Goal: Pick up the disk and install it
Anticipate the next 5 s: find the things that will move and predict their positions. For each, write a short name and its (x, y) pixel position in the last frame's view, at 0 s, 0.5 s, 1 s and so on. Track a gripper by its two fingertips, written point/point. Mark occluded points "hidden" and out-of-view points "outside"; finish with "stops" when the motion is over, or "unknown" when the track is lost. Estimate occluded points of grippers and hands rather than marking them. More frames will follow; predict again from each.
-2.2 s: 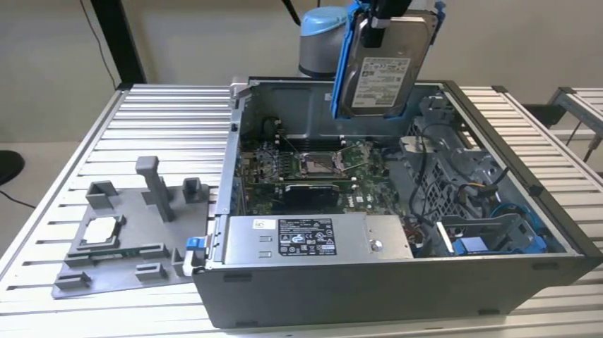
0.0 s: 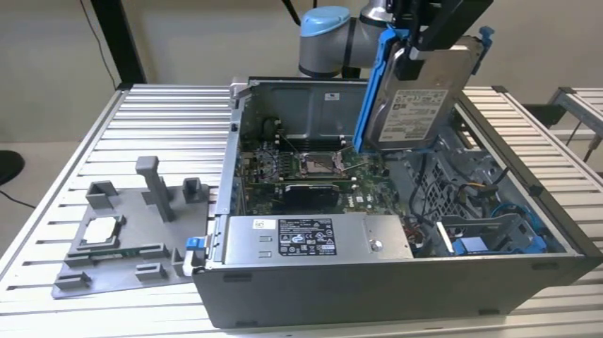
hard disk in blue caddy: (419, 93) (426, 97) (433, 102) (438, 105) (442, 107) (448, 108) (453, 111) (461, 115) (473, 119) (484, 124) (497, 129)
gripper: (401, 69)/(401, 69) (408, 76)/(408, 76) (414, 79)/(414, 79) (417, 81)/(417, 81) (422, 83)/(422, 83) (429, 85)/(429, 85) (435, 89)/(435, 89) (443, 92)/(443, 92) (455, 96)/(455, 96) (468, 100)/(468, 100) (482, 105)/(482, 105)

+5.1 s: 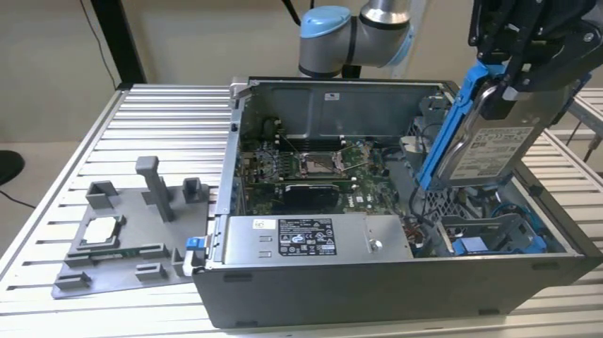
hard disk in blue caddy: (499, 131) (514, 136) (530, 142) (541, 147) (547, 151) (547, 152) (546, 153) (544, 155) (542, 158) (540, 161) (538, 164)
gripper: (485, 107)/(485, 107) (502, 112)/(502, 112) (520, 117)/(520, 117) (537, 124)/(537, 124) (539, 127)/(539, 127) (539, 127)/(539, 127) (538, 129)/(538, 129) (536, 132)/(536, 132) (534, 135)/(534, 135) (533, 136)/(533, 136) (530, 141)/(530, 141)

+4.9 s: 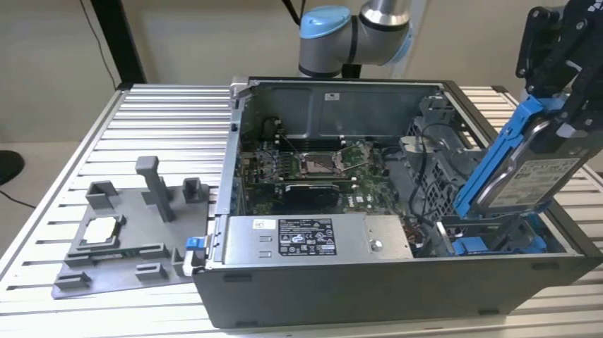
hard disk in blue caddy: (538, 162) (539, 168) (540, 173) (539, 177) (536, 180) (533, 182) (531, 183) (529, 185) (527, 186) (525, 189) (523, 191)
gripper: (530, 140)/(530, 140) (532, 145)/(532, 145) (532, 150)/(532, 150) (532, 155)/(532, 155) (528, 158)/(528, 158) (525, 161)/(525, 161) (522, 163)/(522, 163) (520, 164)/(520, 164) (519, 164)/(519, 164) (518, 166)/(518, 166) (516, 169)/(516, 169)

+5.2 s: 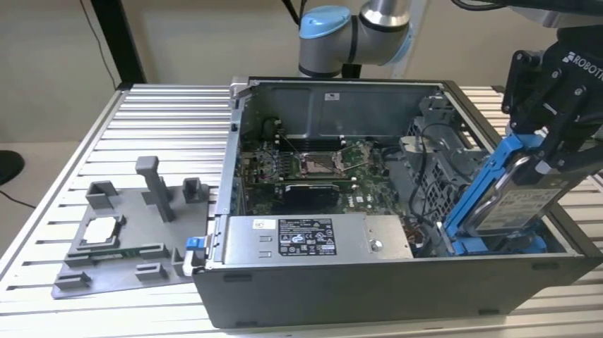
hard disk in blue caddy: (522, 192) (519, 195) (516, 198) (513, 200) (511, 203) (508, 205) (506, 207) (491, 226) (472, 249) stops
gripper: (515, 170)/(515, 170) (512, 174)/(512, 174) (509, 178)/(509, 178) (506, 181)/(506, 181) (503, 186)/(503, 186) (502, 187)/(502, 187) (502, 187)/(502, 187) (487, 151)/(534, 211) stops

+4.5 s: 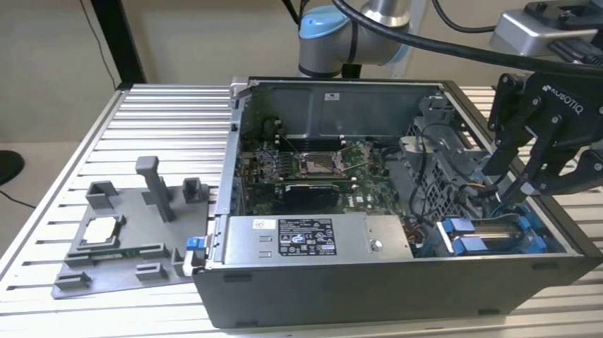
gripper: (487, 150)/(533, 211) (488, 152)/(535, 212) (490, 153)/(537, 213) (489, 154)/(535, 214) (489, 155)/(535, 215) (489, 155)/(535, 215) (487, 154)/(532, 214) (483, 154)/(527, 212) (481, 151)/(525, 207) (479, 147)/(523, 200) (480, 147)/(524, 198)

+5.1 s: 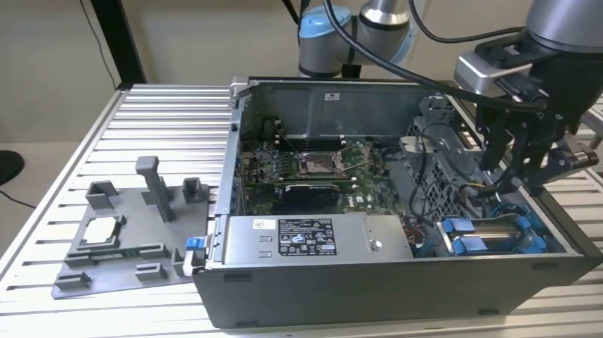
gripper: (480, 148)/(525, 199) (479, 153)/(524, 203) (475, 157)/(519, 207) (473, 160)/(517, 209) (472, 161)/(515, 211) (472, 162)/(515, 211) (472, 162)/(514, 211) (472, 161)/(514, 211) (488, 191)/(488, 191) stops

